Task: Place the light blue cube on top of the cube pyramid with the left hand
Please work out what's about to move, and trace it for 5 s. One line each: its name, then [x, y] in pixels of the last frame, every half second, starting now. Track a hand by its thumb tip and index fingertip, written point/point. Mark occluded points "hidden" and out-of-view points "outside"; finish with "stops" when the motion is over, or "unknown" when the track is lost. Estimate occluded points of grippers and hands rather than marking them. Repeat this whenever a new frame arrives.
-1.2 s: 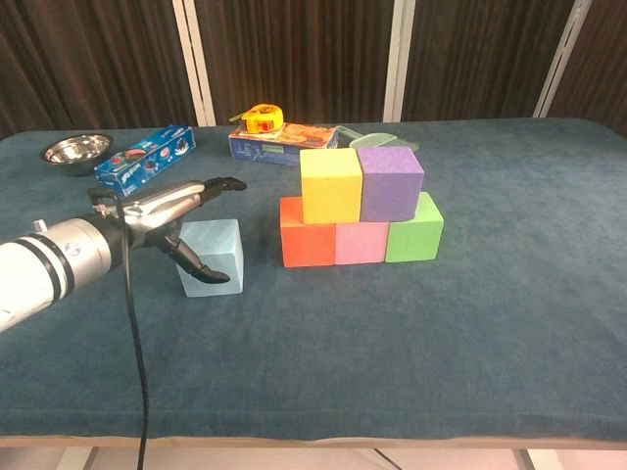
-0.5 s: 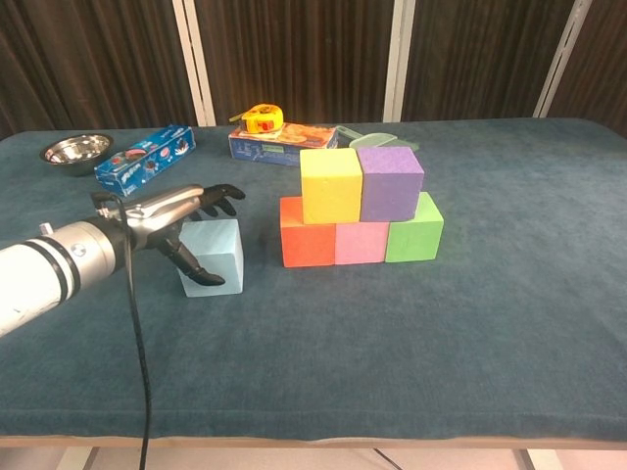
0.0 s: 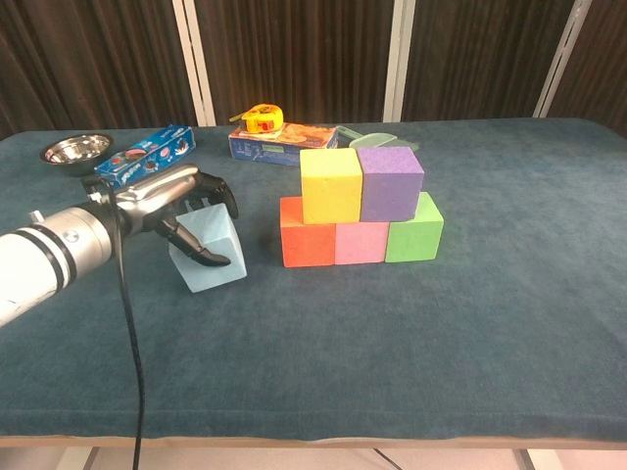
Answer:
light blue cube: [207, 248] [210, 192] [257, 131] [327, 104] [358, 106] [365, 106] [361, 115] [362, 119] [372, 126] [365, 126] [365, 129]
five-fingered robot hand: [228, 261]/[235, 215] [234, 205]/[240, 158] [281, 148]/[290, 99] [351, 121]/[360, 71] [379, 122]/[389, 74] [387, 121]/[398, 74] [382, 131]/[392, 81] [385, 134]/[391, 86] [393, 141]/[404, 94] [385, 141]/[395, 92] [386, 143]/[398, 99]

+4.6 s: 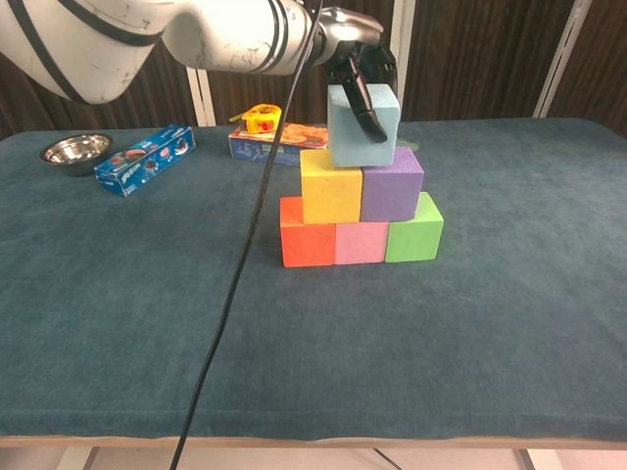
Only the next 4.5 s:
five-fingered robot hand: [384, 140]/[394, 91] [386, 144]/[398, 100] [386, 141]/[397, 96] [387, 139]/[396, 92] [382, 151]/[404, 98] [384, 144]/[399, 94] [380, 147]/[397, 96] [365, 135]/[394, 61] [352, 124]/[391, 28] outside

